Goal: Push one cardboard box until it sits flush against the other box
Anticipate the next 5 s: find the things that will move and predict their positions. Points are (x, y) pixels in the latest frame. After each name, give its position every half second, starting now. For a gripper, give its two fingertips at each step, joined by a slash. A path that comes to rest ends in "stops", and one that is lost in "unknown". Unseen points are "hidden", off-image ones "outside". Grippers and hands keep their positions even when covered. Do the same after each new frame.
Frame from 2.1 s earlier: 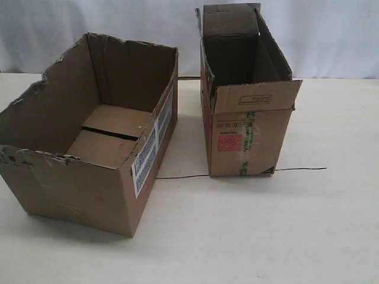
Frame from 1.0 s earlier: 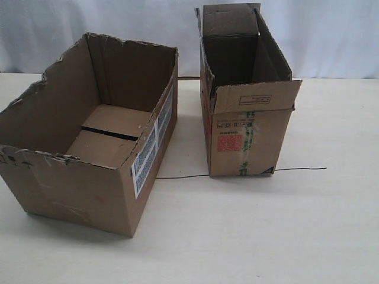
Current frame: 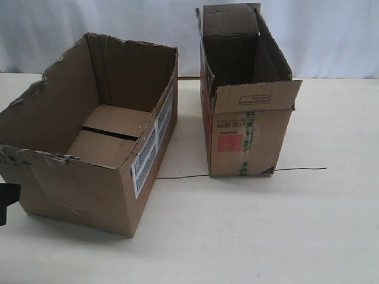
wide torn cardboard box: (95, 135) (95, 135) (97, 131) (105, 112) (110, 105) (113, 101) (114, 99) (115, 99) (115, 99) (118, 99) (126, 98)
robot's left gripper: (16, 195)/(16, 195) (64, 217)/(64, 217) (84, 195)/(84, 195) (112, 164)/(112, 164) (132, 146)/(132, 146) (131, 142)/(131, 142) (125, 96)/(125, 96) outside (30, 107)/(30, 107) (68, 101)/(68, 101) (84, 101)/(84, 101)

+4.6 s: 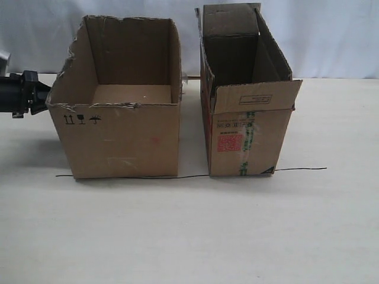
wide torn cardboard box: (118, 99) (127, 98) (135, 98) (138, 98) (138, 98) (146, 98) (156, 99) stops
narrow cardboard box with green tape: (245, 93) (245, 93) (245, 93) (245, 93) (245, 93) (251, 93) (260, 93) stops
robot's left gripper: (72, 100)/(72, 100) (86, 101)/(86, 101) (83, 84)/(83, 84) (91, 83)/(91, 83) (92, 84)/(92, 84) (106, 85)/(106, 85) (92, 78)/(92, 78) (45, 38)/(45, 38) outside outside outside

